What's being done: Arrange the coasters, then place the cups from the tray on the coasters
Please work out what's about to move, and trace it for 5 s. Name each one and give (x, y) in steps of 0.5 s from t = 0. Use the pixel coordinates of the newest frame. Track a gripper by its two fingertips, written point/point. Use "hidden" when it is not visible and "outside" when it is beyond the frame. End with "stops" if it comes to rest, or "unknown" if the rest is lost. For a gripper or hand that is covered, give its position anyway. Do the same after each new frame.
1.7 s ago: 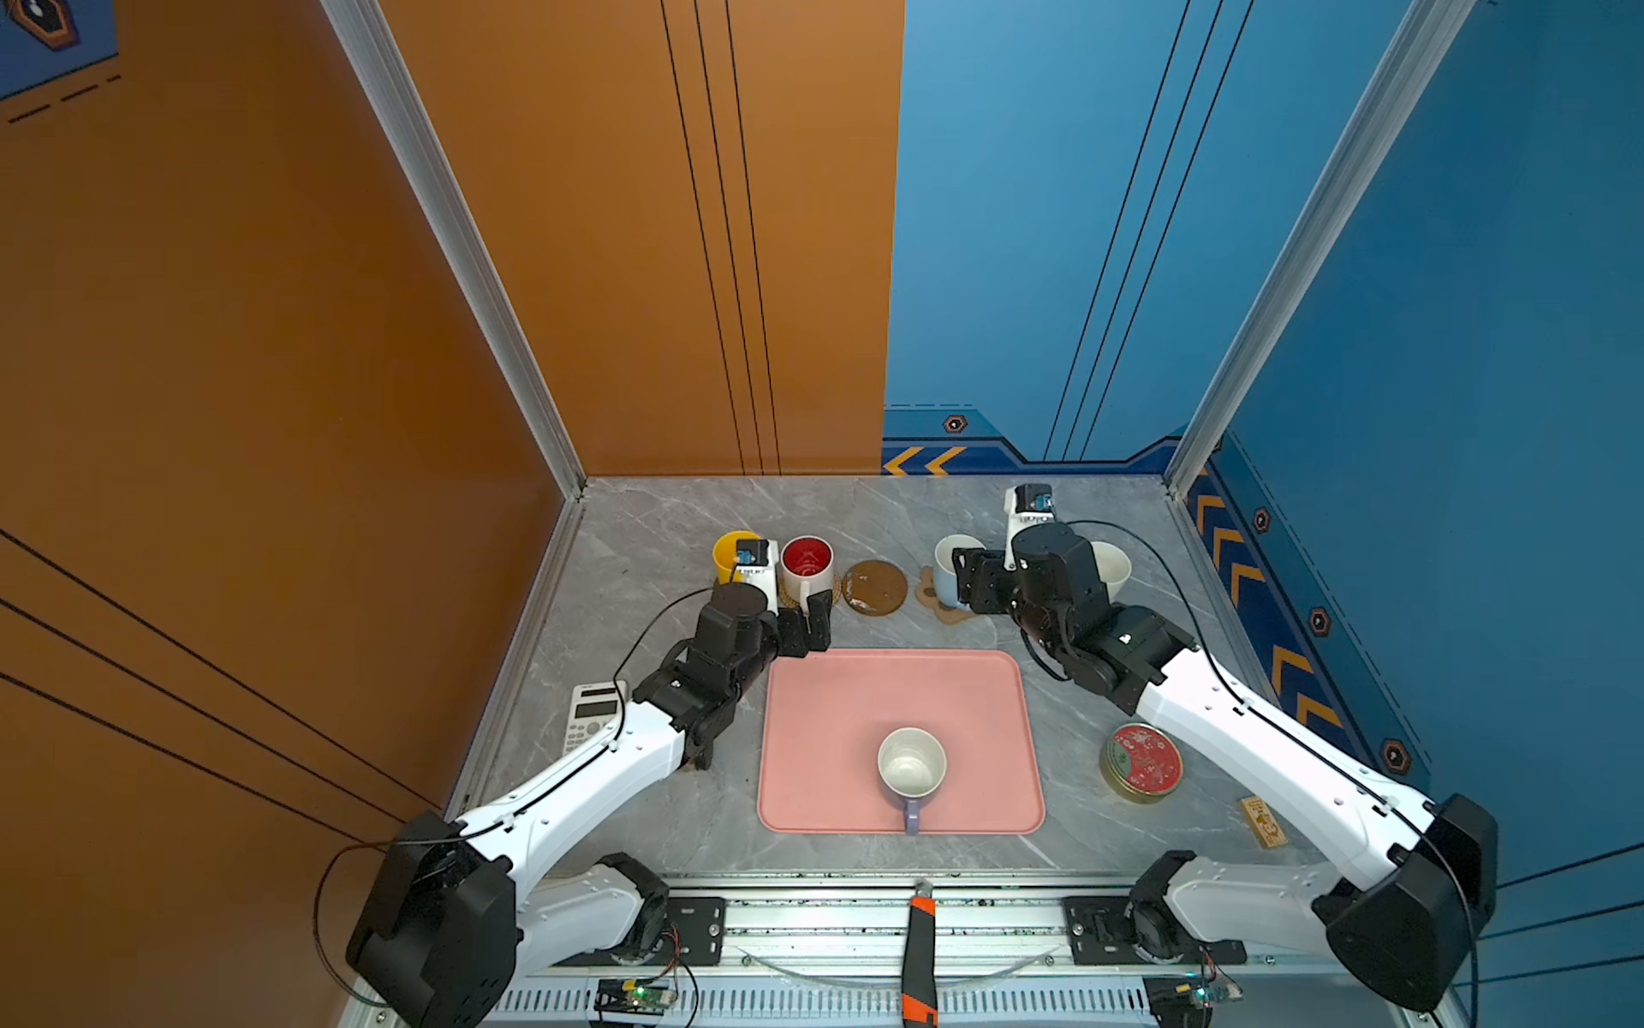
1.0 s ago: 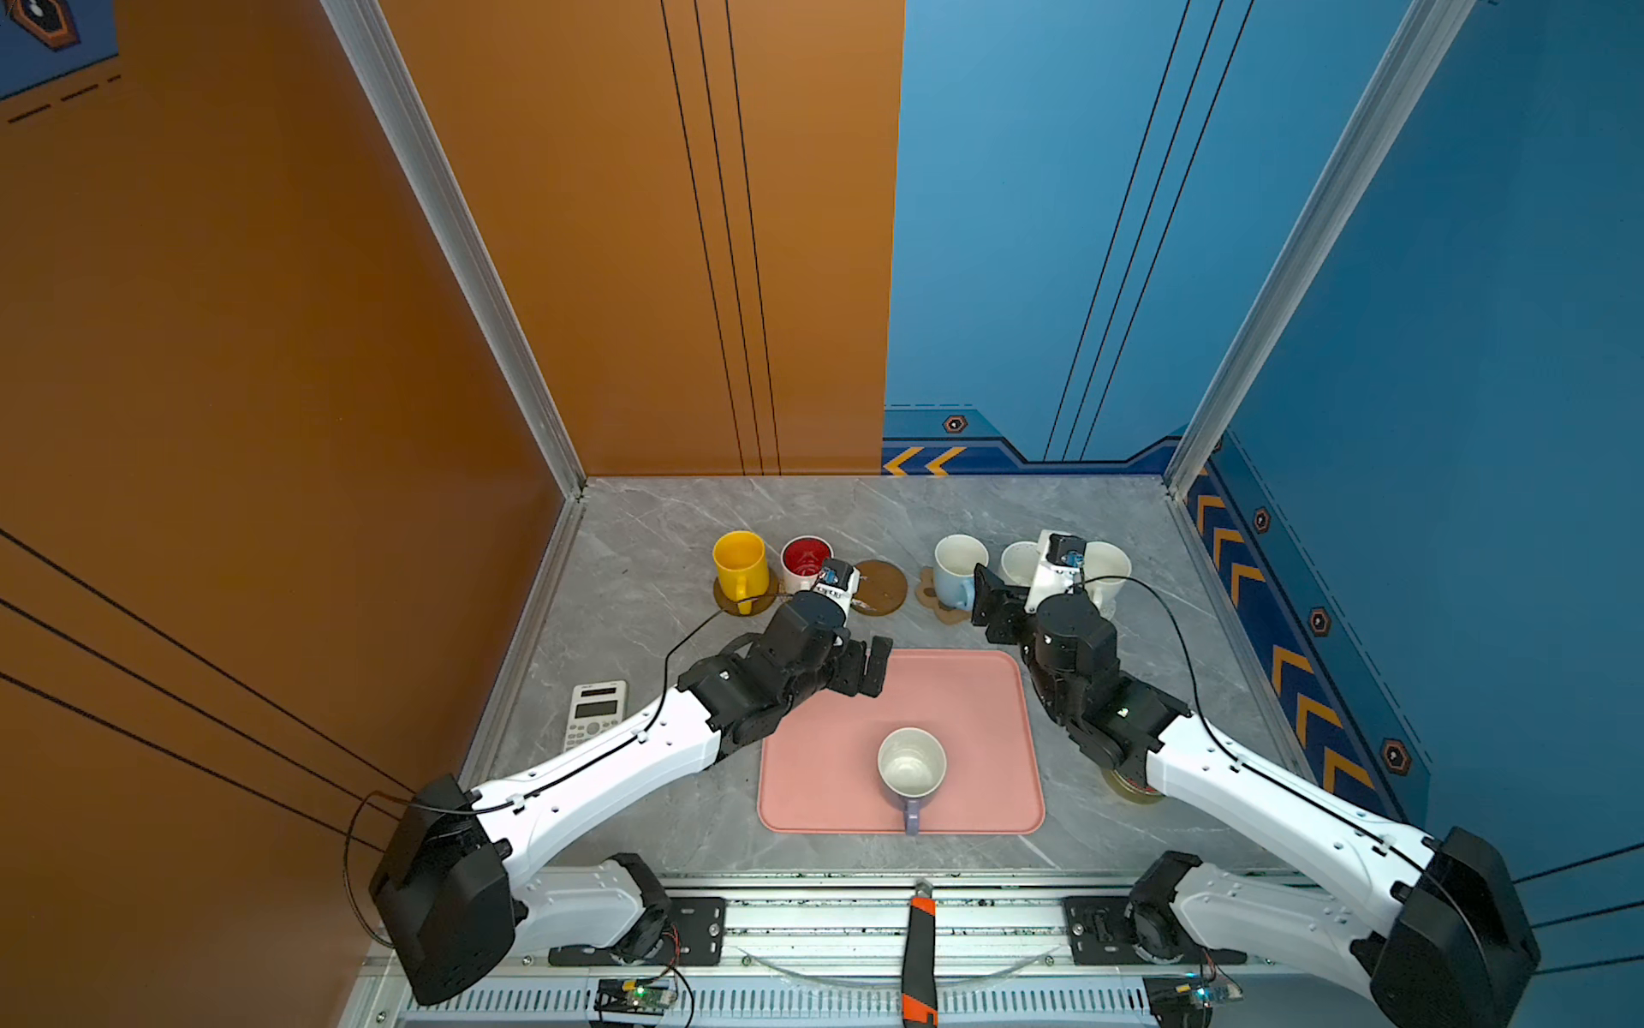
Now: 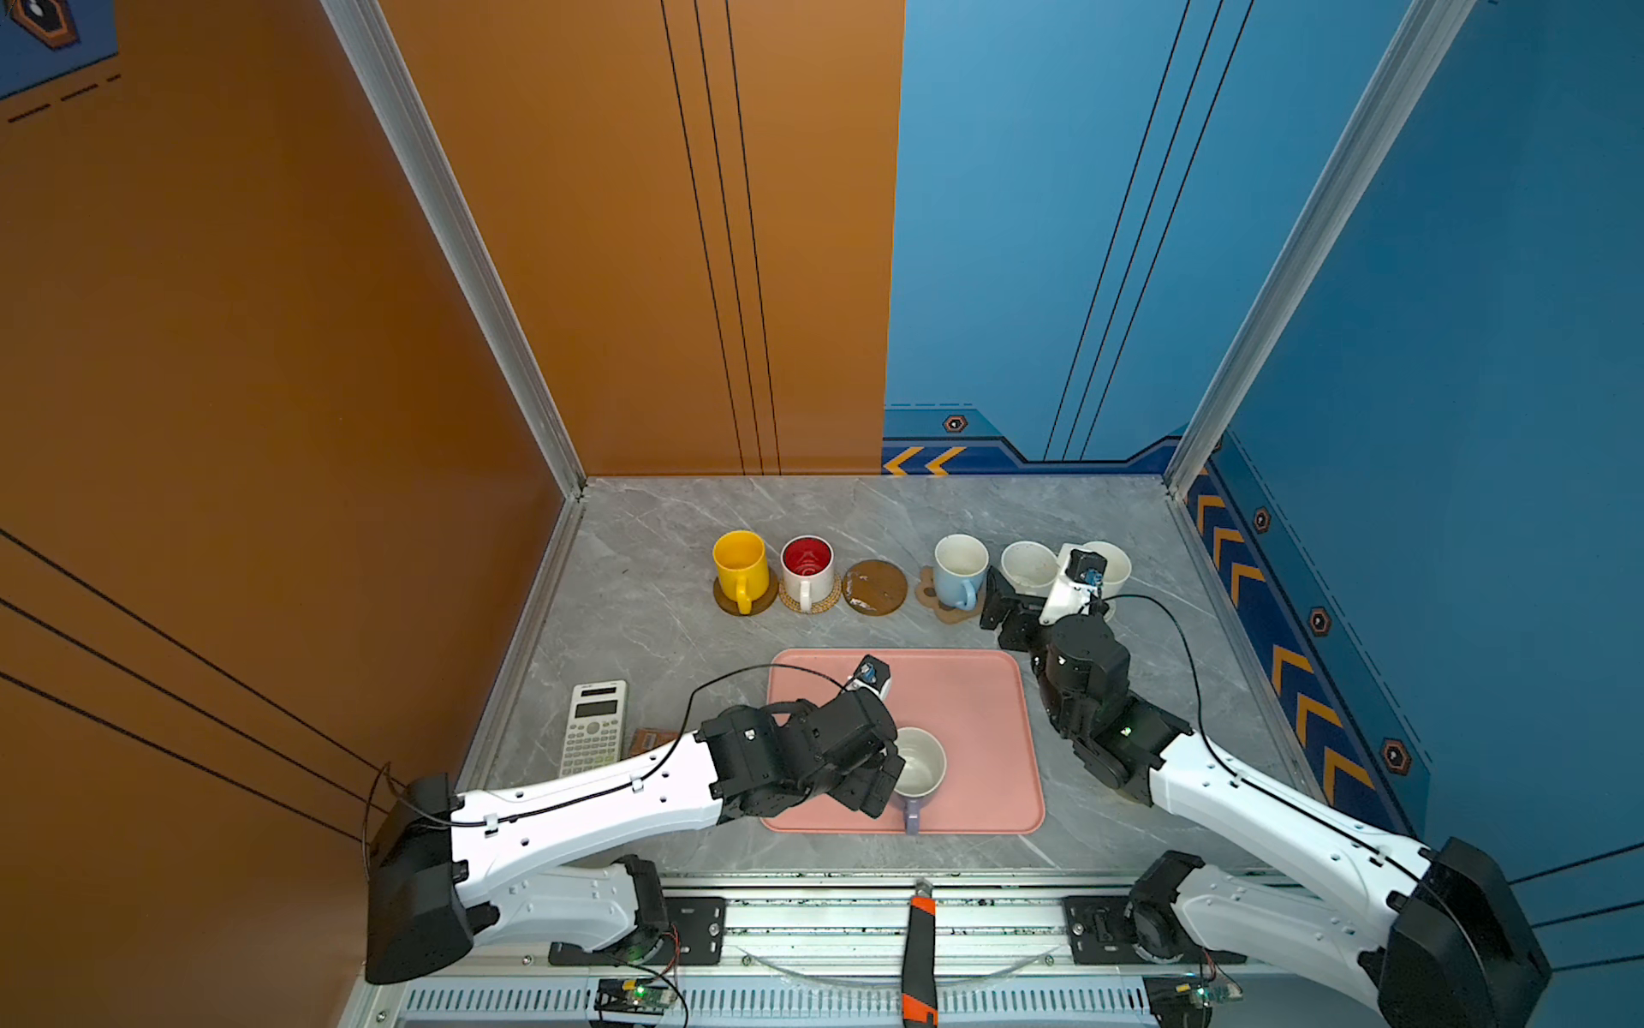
robot's left gripper: (831, 731)/(893, 770) (850, 756)/(912, 797) (859, 782)/(920, 817) (878, 795)/(929, 820) (892, 804)/(930, 823) (901, 813)/(918, 821) (897, 810)/(921, 820) (894, 812)/(916, 822) (893, 812)/(911, 820) stops

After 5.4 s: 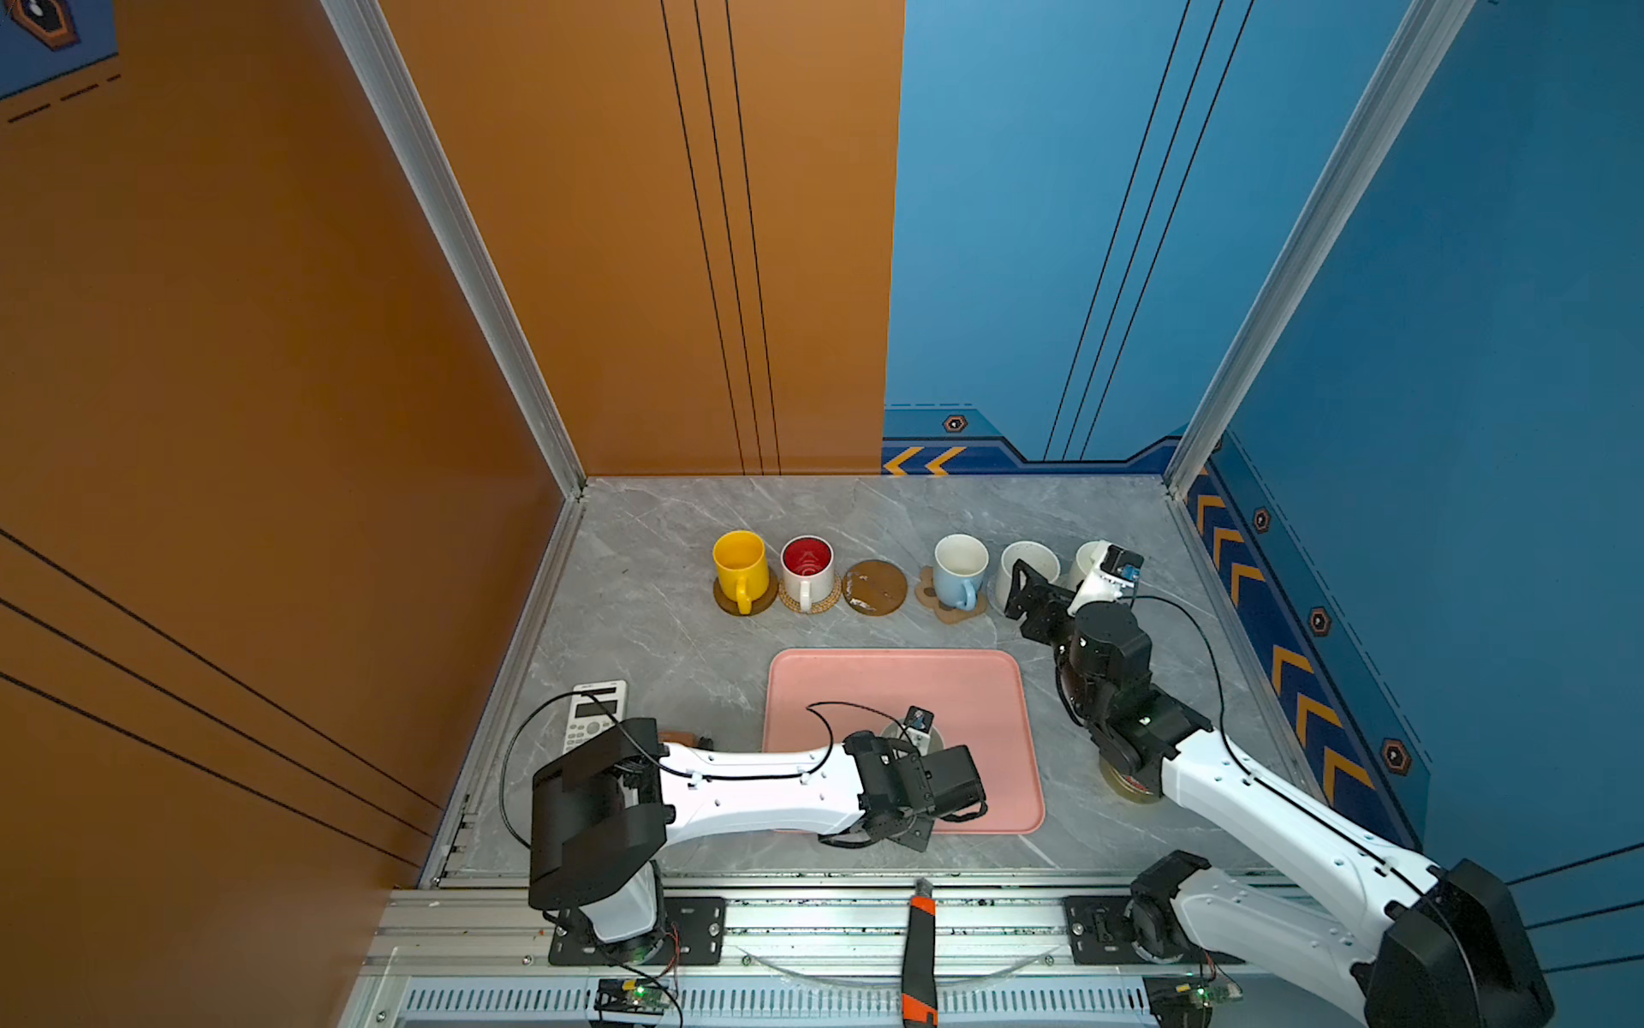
robot's left gripper: (891, 805)/(902, 809) (886, 783)/(897, 786) (874, 738)/(884, 741) (880, 706)/(890, 709) (881, 681)/(890, 684) (870, 668)/(879, 670) (865, 632)/(874, 634) (872, 601)/(881, 603) stops
robot's right gripper: (1021, 565)/(1077, 584) (1018, 567)/(1074, 585) (1019, 568)/(1075, 586) (1024, 567)/(1078, 585) (1022, 568)/(1077, 587) (991, 573)/(1039, 588) stops

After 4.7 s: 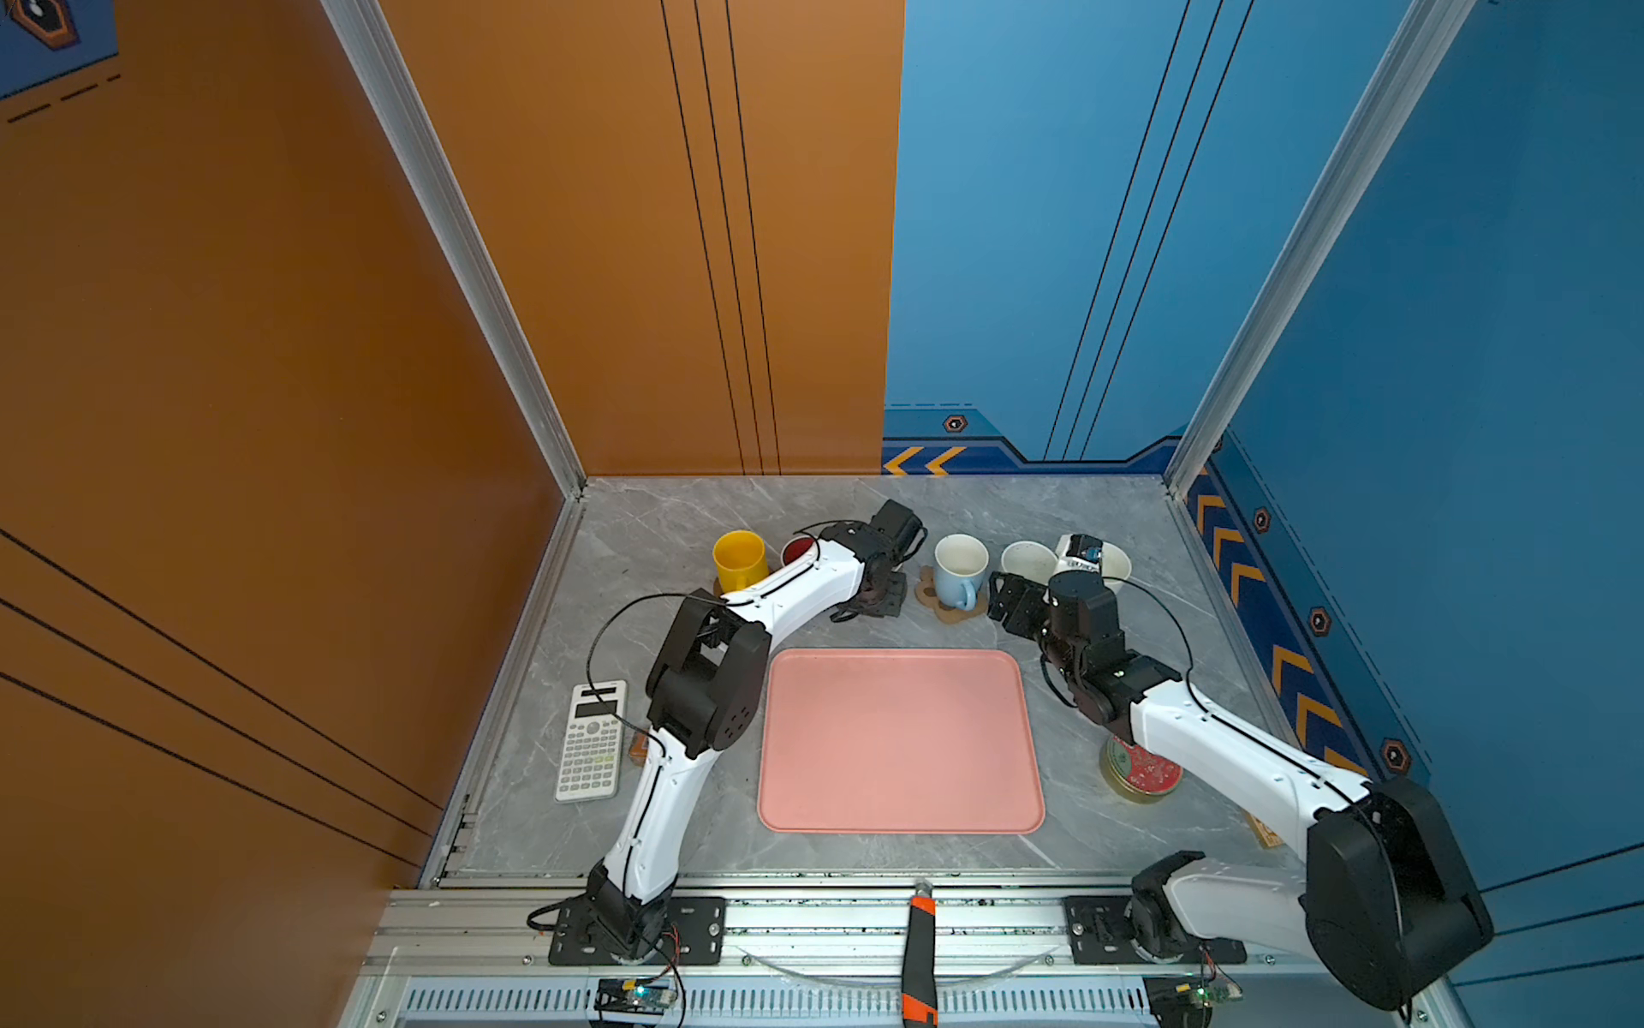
robot's left gripper: (867, 601)/(875, 602) (866, 603)/(875, 605) (864, 597)/(881, 600) (854, 591)/(894, 598) (833, 567)/(890, 576) (752, 580)/(822, 593) (651, 612)/(728, 614) (617, 633)/(690, 626) (601, 635)/(672, 623) (621, 634)/(687, 628) (641, 624)/(704, 622)
robot's right gripper: (996, 577)/(1045, 593) (996, 577)/(1045, 594) (997, 578)/(1046, 594) (997, 579)/(1049, 596) (1007, 576)/(1066, 595) (1025, 576)/(1087, 595) (1106, 598)/(1184, 615) (1103, 621)/(1178, 634) (1089, 617)/(1157, 627) (1076, 618)/(1142, 624) (1075, 619)/(1139, 626)

